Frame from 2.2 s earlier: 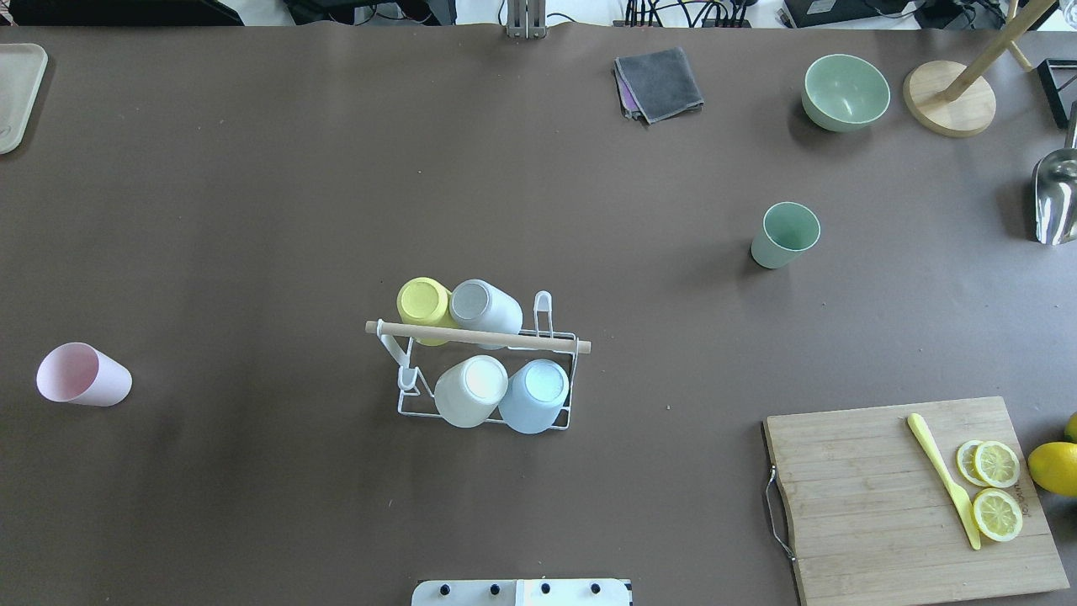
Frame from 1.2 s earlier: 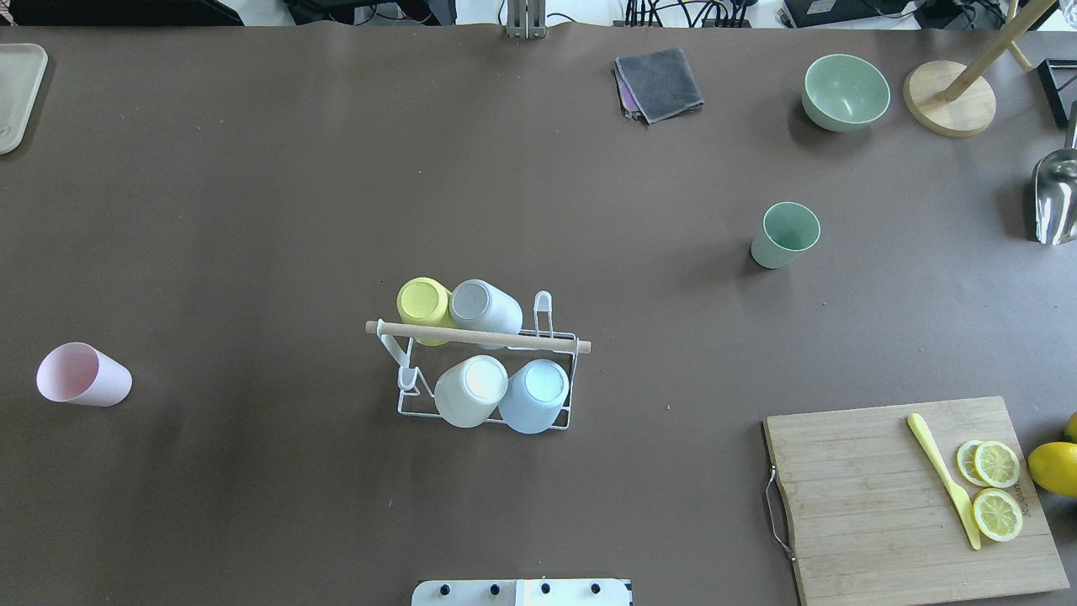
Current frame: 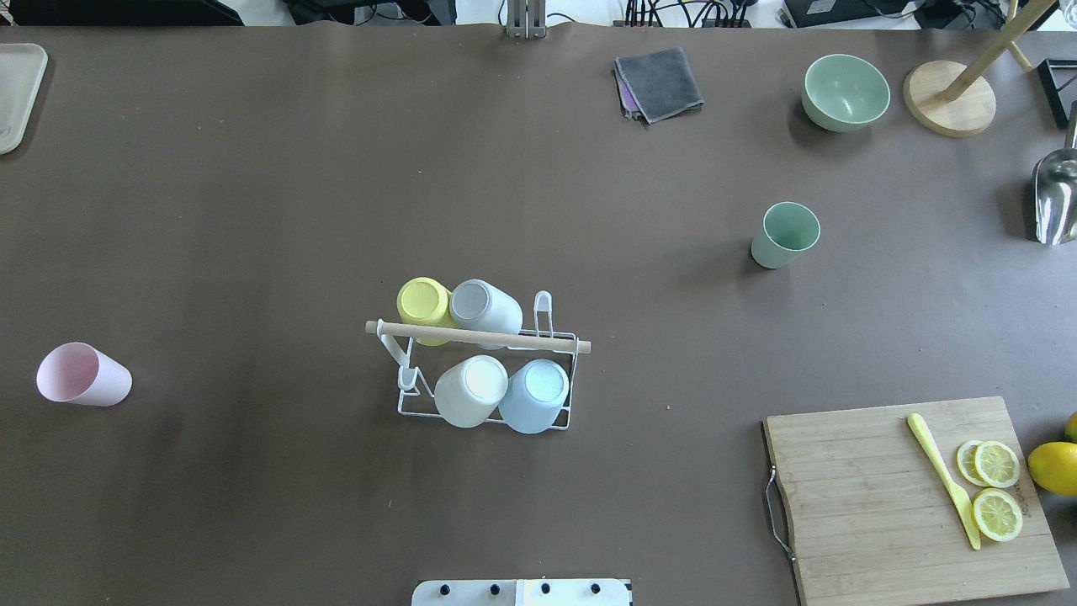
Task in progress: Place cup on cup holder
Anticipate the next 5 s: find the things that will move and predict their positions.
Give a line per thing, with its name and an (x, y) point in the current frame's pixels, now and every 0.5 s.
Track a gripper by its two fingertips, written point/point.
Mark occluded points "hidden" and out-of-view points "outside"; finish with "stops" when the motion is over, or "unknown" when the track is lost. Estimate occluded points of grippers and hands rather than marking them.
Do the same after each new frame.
robot's left gripper: outside outside outside outside outside outside outside outside outside/(8, 241) (40, 276)/(91, 309) (67, 309)/(110, 348)
robot's right gripper: outside outside outside (1025, 219)/outside (916, 200)/(977, 185) (850, 147)/(913, 136) (805, 123)/(866, 113) (776, 128)/(834, 118) (751, 156)/(807, 148) (740, 183)/(796, 178) (744, 192)/(799, 187)

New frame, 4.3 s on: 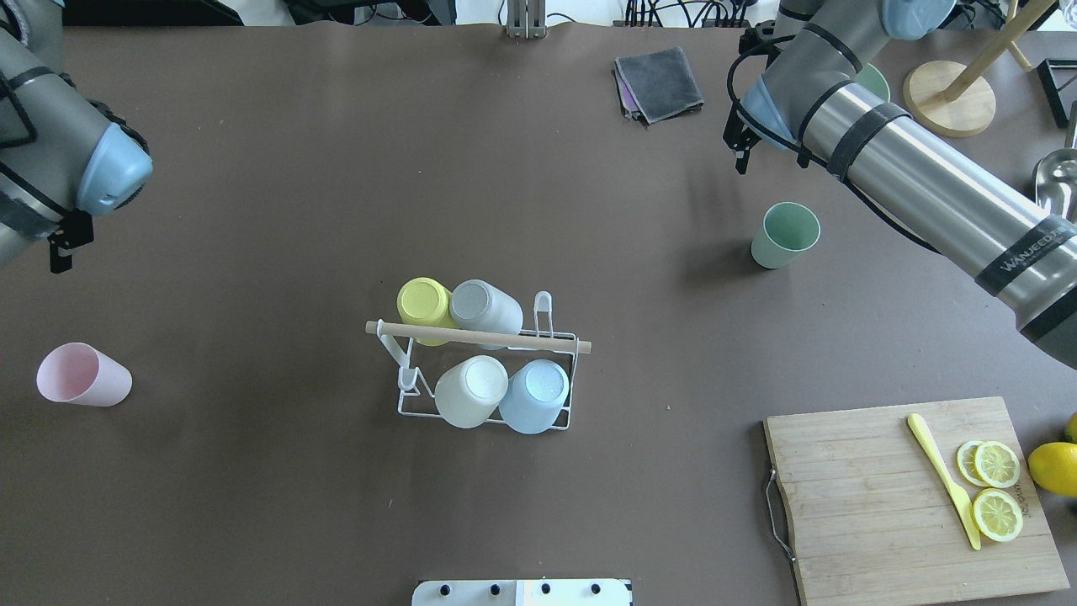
mint green cup: (786, 234) (786, 234) (786, 234) (786, 234) (786, 234) (786, 234) (786, 234) (783, 236) (780, 235) (779, 199) (772, 147)
robot's left gripper: outside/(58, 275) (60, 298)/(106, 335) (75, 318)/(114, 359) (76, 314)/(109, 359) (92, 325)/(121, 369) (86, 331)/(114, 377) (77, 337)/(103, 384) (65, 343)/(90, 390) (54, 355)/(80, 400) (47, 366)/(73, 406) (44, 378)/(69, 412)
robot's right gripper: (742, 173)/(798, 167) (743, 189)/(798, 184) (742, 196)/(797, 192) (750, 213)/(804, 208) (750, 222)/(805, 218) (744, 229)/(799, 224) (741, 238)/(797, 234) (741, 249)/(795, 244) (749, 254)/(789, 250) (747, 218)/(790, 215) (736, 166)/(777, 162)

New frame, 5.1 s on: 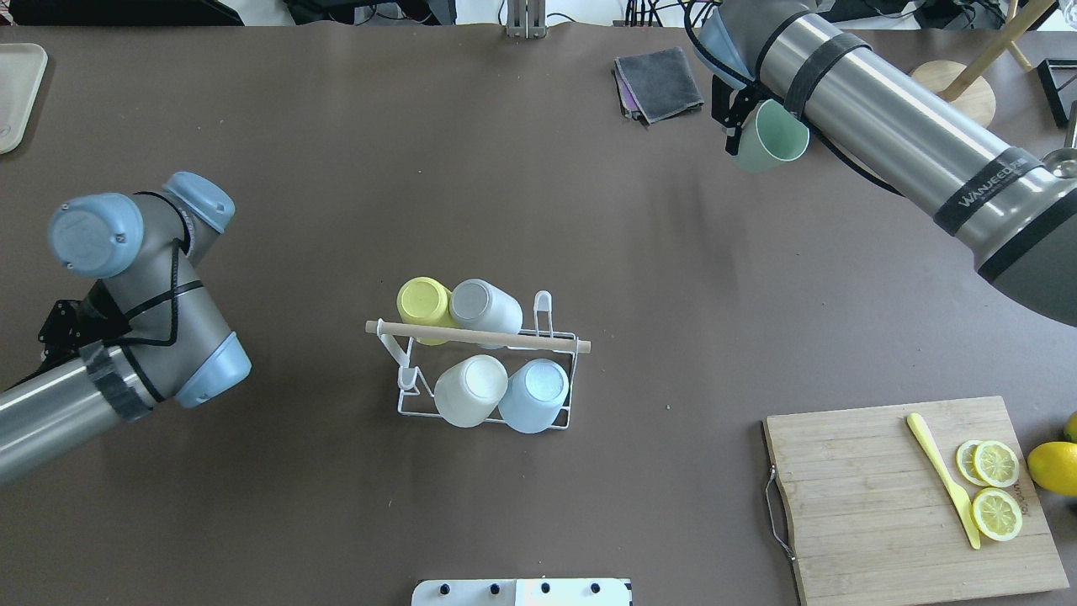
pink cup: hidden hidden hidden (125, 367) (160, 322) (220, 330) (258, 370) (292, 376) (328, 390) (359, 382) (380, 358)
mint green cup: (771, 136) (747, 119) (723, 102) (699, 85) (665, 87) (643, 99) (605, 141) (570, 162) (538, 206) (518, 249) (514, 274)
robot's left gripper: (40, 383)/(67, 418) (26, 414)/(63, 447) (68, 402)/(108, 430) (91, 373)/(133, 397) (136, 317)/(176, 345) (207, 331)/(246, 363) (244, 368)/(286, 401) (274, 369)/(325, 397) (302, 383)/(357, 412) (336, 384)/(392, 412) (360, 340)/(414, 362)
robot's right gripper: (732, 156)/(773, 152) (717, 119)/(756, 113) (710, 97)/(749, 89) (659, 77)/(697, 68) (626, 70)/(660, 58) (605, 99)/(631, 80) (579, 139)/(600, 114) (542, 156)/(564, 129) (510, 197)/(531, 167) (490, 252)/(506, 219) (486, 280)/(501, 245)

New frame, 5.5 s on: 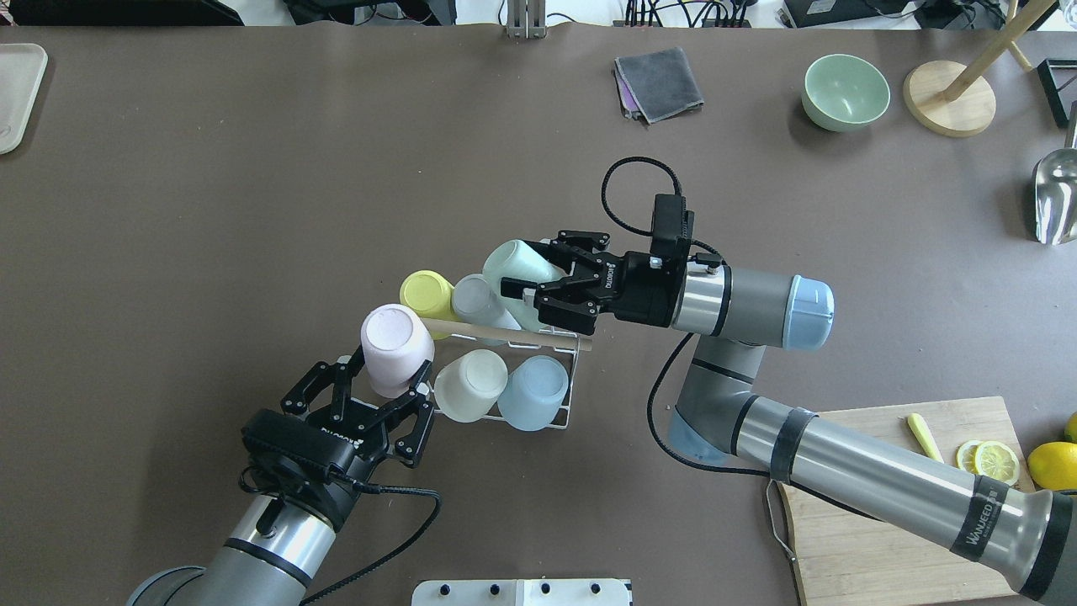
pink cup: (397, 350) (396, 347) (405, 370) (400, 372) (393, 369) (399, 376) (400, 380) (404, 379) (407, 376) stops
mint green cup: (525, 283) (531, 286) (539, 297) (545, 308) stops
robot's left gripper: (374, 342)/(426, 362) (374, 340)/(427, 360) (383, 365)/(435, 386) (380, 365)/(432, 385) (371, 363)/(423, 382) (379, 372)/(428, 390) (382, 377)/(430, 394) (382, 377)/(429, 394) (371, 381)/(436, 405) (352, 394)/(419, 420) (277, 419)/(347, 438)
robot's right gripper: (499, 284)/(512, 249) (507, 286)/(519, 251) (513, 289)/(525, 254) (525, 288)/(541, 240) (575, 197)/(599, 157) (623, 114)/(659, 86) (639, 99)/(684, 80) (676, 95)/(730, 81) (732, 124)/(795, 108) (877, 152)/(940, 130) (1002, 171)/(1065, 155)

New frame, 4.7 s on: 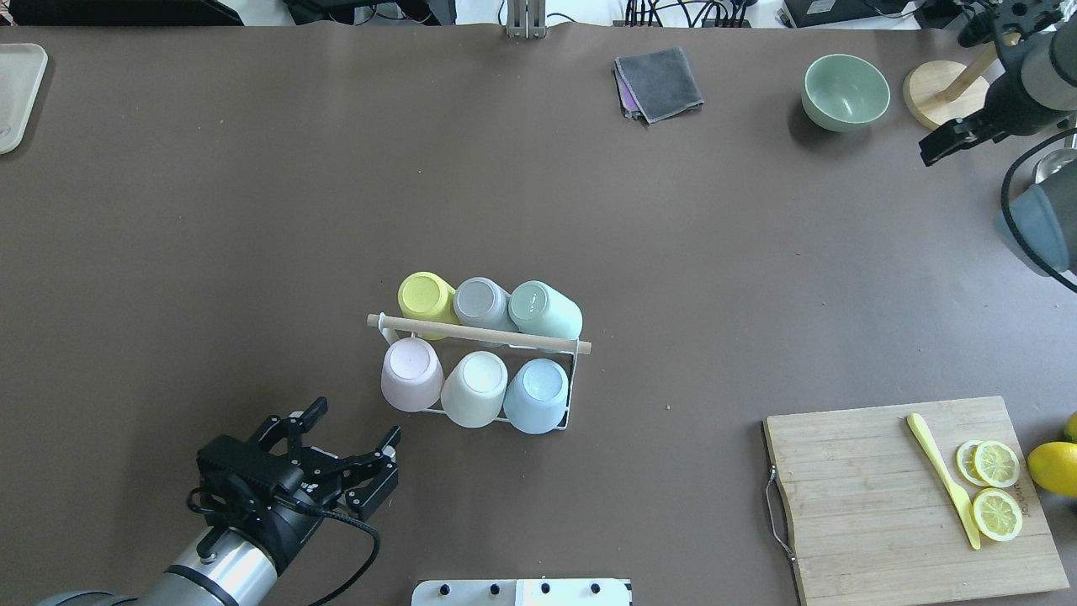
robot's left gripper: (328, 401)/(396, 428) (258, 423)/(329, 437) (173, 360)/(244, 366) outside/(71, 276) outside outside outside outside outside outside outside
robot's right gripper: (930, 158)/(994, 136) (1040, 180)/outside outside outside outside outside stops

